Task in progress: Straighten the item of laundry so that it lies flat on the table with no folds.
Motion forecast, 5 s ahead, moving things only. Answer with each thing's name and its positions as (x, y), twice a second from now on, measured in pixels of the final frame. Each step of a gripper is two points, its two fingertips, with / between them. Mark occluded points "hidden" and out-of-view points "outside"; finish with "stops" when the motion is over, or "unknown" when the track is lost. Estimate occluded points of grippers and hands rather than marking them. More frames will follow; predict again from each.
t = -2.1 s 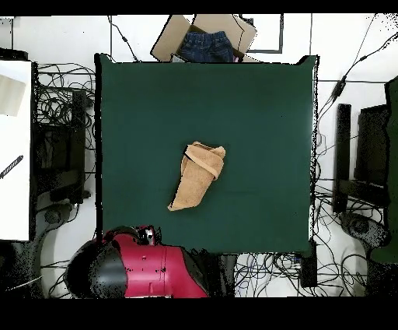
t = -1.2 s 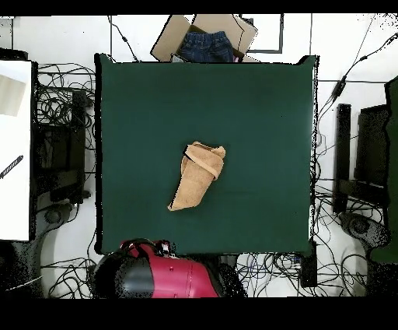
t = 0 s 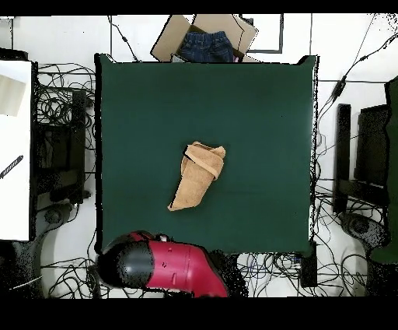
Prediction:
gripper: (146, 237)/(160, 236) (167, 230)/(181, 231) (172, 227)/(184, 228) (169, 228)/(181, 228) (169, 233)/(180, 234) (167, 230)/(179, 230) (166, 224)/(178, 224) (165, 217)/(178, 217) (167, 217)/(180, 217) (168, 225)/(180, 226) (165, 237)/(177, 237)

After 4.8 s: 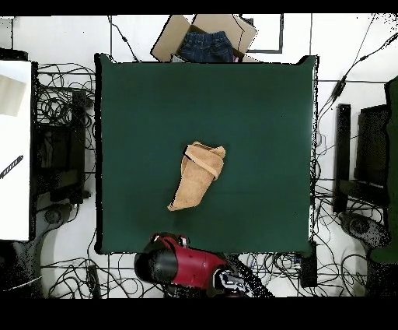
gripper: (167, 233)/(178, 233) (163, 241)/(175, 241) (162, 243)/(174, 243) (164, 234)/(176, 234) (165, 229)/(177, 229) (168, 222)/(179, 222) (169, 219)/(180, 219) (169, 219)/(180, 219) (169, 219)/(179, 219) (169, 218)/(180, 217) (170, 210)/(181, 209)

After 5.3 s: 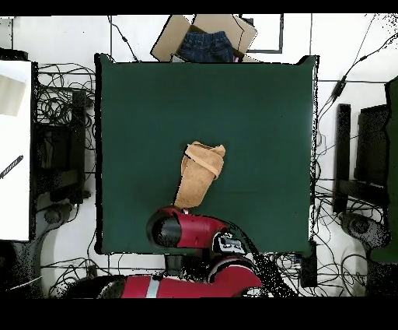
tan towel: (198, 174) (198, 173) (198, 173) (198, 172) (199, 170) (199, 170) (199, 170) (199, 170) (197, 172) (191, 180) (178, 188)
gripper: (170, 210)/(182, 209) (172, 209)/(184, 208) (175, 205)/(187, 204) (176, 195)/(187, 195) (176, 193)/(188, 193) (180, 193)/(186, 193) (183, 193)/(183, 193) (183, 193)/(183, 193) (180, 200)/(180, 200) (176, 203)/(176, 203) (163, 208)/(163, 208)

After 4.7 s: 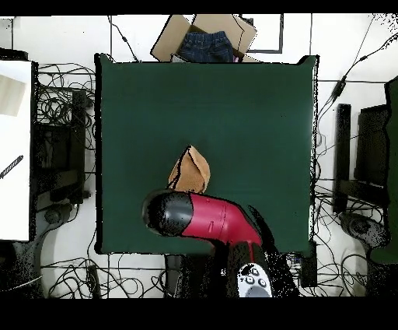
tan towel: (187, 184) (172, 191) (142, 203) (123, 206) (128, 204) (128, 201) (144, 197) (166, 189) (178, 185) (186, 179) (189, 174)
gripper: (175, 202)/(175, 202) (157, 212)/(157, 212) (131, 233)/(131, 233) (110, 240)/(110, 240) (107, 235)/(107, 235) (116, 230)/(116, 230) (131, 222)/(131, 222) (157, 209)/(157, 209) (173, 204)/(173, 204) (180, 195)/(180, 195) (186, 189)/(186, 189)

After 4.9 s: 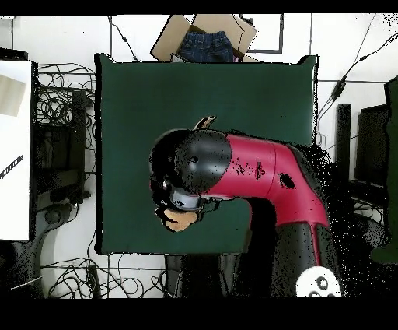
tan towel: (189, 175) (187, 171) (199, 163) (224, 162) (235, 165) (241, 166) (248, 167) (256, 168) (262, 166) (264, 163) (266, 162)
gripper: (186, 190)/(186, 190) (187, 183)/(187, 183) (206, 177)/(206, 177) (230, 177)/(230, 177) (243, 178)/(243, 178) (250, 178)/(250, 178) (258, 177)/(258, 177) (266, 178)/(266, 178) (273, 173)/(273, 173) (277, 172)/(277, 172) (278, 171)/(278, 171)

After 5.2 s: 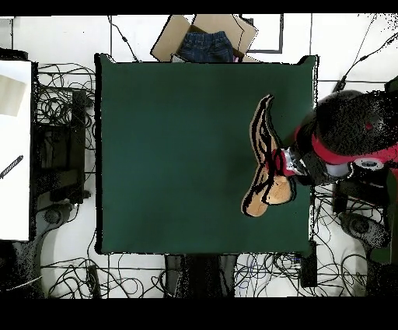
tan towel: (267, 162) (269, 163) (261, 158) (247, 156) (231, 157) (219, 157) (214, 159) (211, 160) (209, 162) stops
gripper: (280, 173)/(280, 173) (282, 171)/(282, 171) (269, 166)/(269, 166) (251, 169)/(251, 169) (227, 168)/(227, 168) (210, 169)/(210, 169) (206, 171)/(206, 171) (199, 177)/(199, 177) (190, 187)/(190, 187) (190, 191)/(190, 191) (188, 193)/(188, 193)

